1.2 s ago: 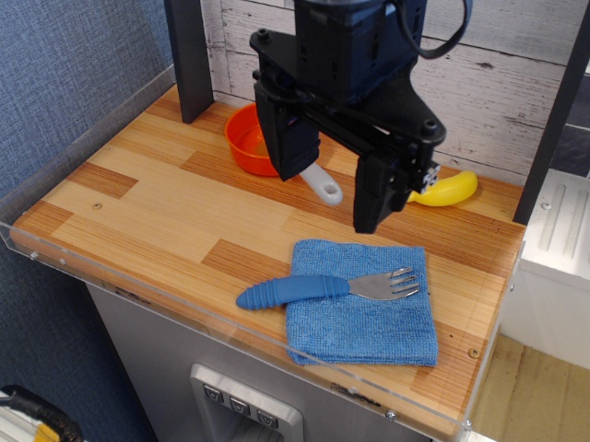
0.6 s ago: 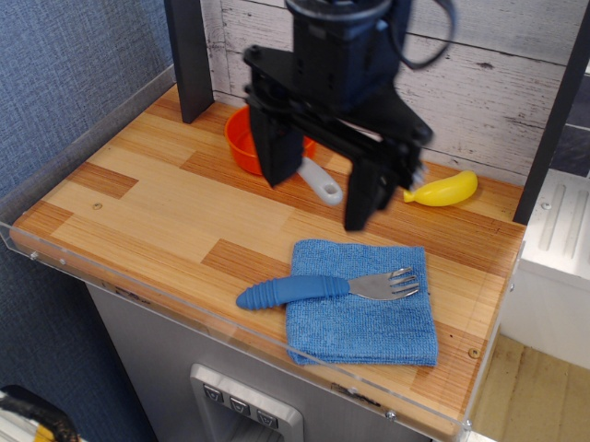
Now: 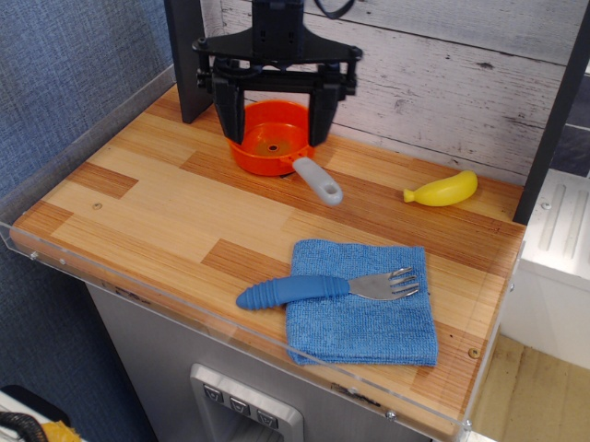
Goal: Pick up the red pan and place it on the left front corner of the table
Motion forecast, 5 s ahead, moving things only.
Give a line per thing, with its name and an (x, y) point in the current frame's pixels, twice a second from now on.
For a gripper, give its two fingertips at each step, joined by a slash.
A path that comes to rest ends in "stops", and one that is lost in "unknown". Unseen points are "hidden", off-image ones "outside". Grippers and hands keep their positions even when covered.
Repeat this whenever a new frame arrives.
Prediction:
red pan with gray handle: (279, 146) (279, 146) (279, 146) (279, 146) (277, 153) (269, 158) (238, 152) (185, 165) (147, 186) (144, 194) (143, 198)
black robot gripper: (237, 142)/(314, 145) (217, 153)/(278, 138) (213, 165)/(265, 144) (218, 174)/(260, 154) (226, 176)/(247, 164) (223, 176)/(235, 167) (192, 176)/(203, 166) (148, 199)/(157, 186) (122, 225)/(128, 210) (122, 239)/(127, 222) (111, 244)/(124, 217)

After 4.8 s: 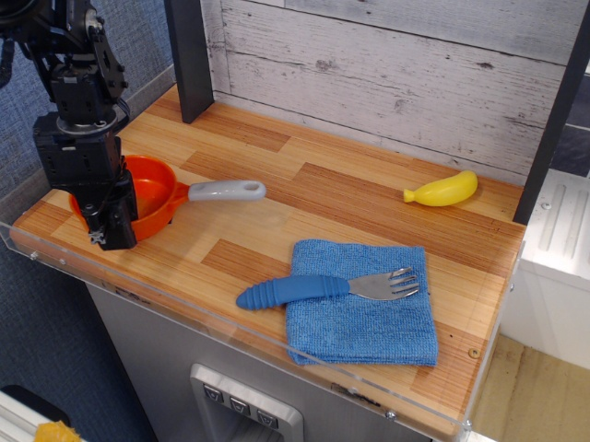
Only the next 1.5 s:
black robot gripper: (120, 248)/(125, 231) (112, 228)/(135, 190) (160, 160)/(204, 125) (247, 110)/(314, 93)

